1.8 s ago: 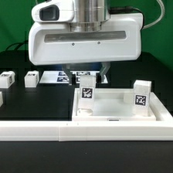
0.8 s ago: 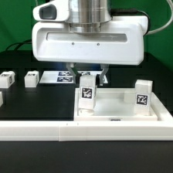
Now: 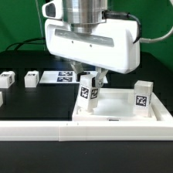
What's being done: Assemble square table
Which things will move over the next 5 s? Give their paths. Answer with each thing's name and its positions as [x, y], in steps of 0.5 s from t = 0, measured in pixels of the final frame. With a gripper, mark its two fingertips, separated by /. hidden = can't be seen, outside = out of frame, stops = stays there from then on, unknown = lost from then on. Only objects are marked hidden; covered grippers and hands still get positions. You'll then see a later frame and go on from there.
white tagged table leg: [88, 94] [89, 94] [90, 94] [90, 94] [90, 94] [90, 94] [89, 94] [88, 95] [90, 94] [92, 94] [93, 94]
white square tabletop: [114, 105] [114, 105] [115, 105] [115, 105] [115, 105] [115, 105] [115, 105] [115, 105] [117, 105] [118, 104] [118, 104]
white tagged table leg: [143, 98] [143, 98] [143, 98] [143, 98] [143, 98] [143, 98] [143, 98] [143, 98] [145, 97] [147, 96] [147, 96]
gripper: [83, 82]/[95, 86] [83, 82]/[92, 86] [81, 80]/[98, 88] [79, 82]/[107, 87] [74, 84]/[108, 85] [72, 87]/[104, 83] [77, 86]/[97, 84] [80, 86]/[94, 84] [81, 85]/[96, 86] [86, 84]/[99, 87] [87, 84]/[98, 88]

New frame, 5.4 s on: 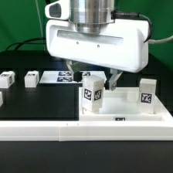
gripper: [80, 82]/[107, 88] [76, 83]/[109, 86] [80, 86]/[113, 85] [81, 88]/[109, 83] [86, 87]/[100, 84] [86, 87]/[98, 84] [85, 86]/[100, 86] [85, 86]/[99, 88] [87, 85]/[97, 89] [89, 85]/[95, 89] [82, 83]/[104, 91]

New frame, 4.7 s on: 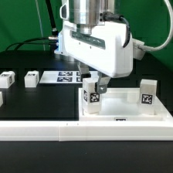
gripper: [87, 84]/[98, 90] [78, 84]/[104, 91] [75, 86]/[108, 89] [75, 88]/[109, 87] [78, 88]/[107, 87] [85, 88]/[100, 87] [83, 87]/[98, 88] [84, 87]/[96, 89] [86, 86]/[93, 90] [87, 85]/[93, 91] [84, 84]/[104, 92]

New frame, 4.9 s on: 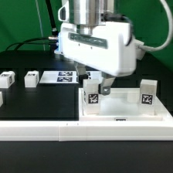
gripper: [84, 84]/[101, 93] [81, 86]/[111, 91] [78, 88]/[112, 90] [77, 89]/[110, 88] [85, 89]/[102, 88] [83, 89]/[98, 89] [85, 88]/[99, 90] [85, 88]/[96, 91] [88, 87]/[93, 91] [91, 86]/[91, 91] [83, 86]/[99, 93]

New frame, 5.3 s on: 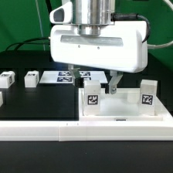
gripper: [81, 87]/[107, 92] [76, 88]/[108, 91] [74, 89]/[108, 90] [75, 90]/[102, 89] [81, 89]/[97, 90] [83, 89]/[97, 90] [86, 88]/[96, 91] [87, 88]/[93, 91] [90, 87]/[90, 91] [90, 87]/[87, 91] [91, 85]/[86, 93]

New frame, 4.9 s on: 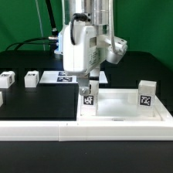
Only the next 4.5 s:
gripper: [92, 86]/[86, 93] [91, 80]/[95, 87] [79, 76]/[92, 79] [79, 77]/[95, 80] [73, 78]/[94, 81] [71, 79]/[95, 81] [66, 80]/[95, 82] [66, 80]/[95, 82] [69, 76]/[99, 77] [69, 75]/[98, 75]

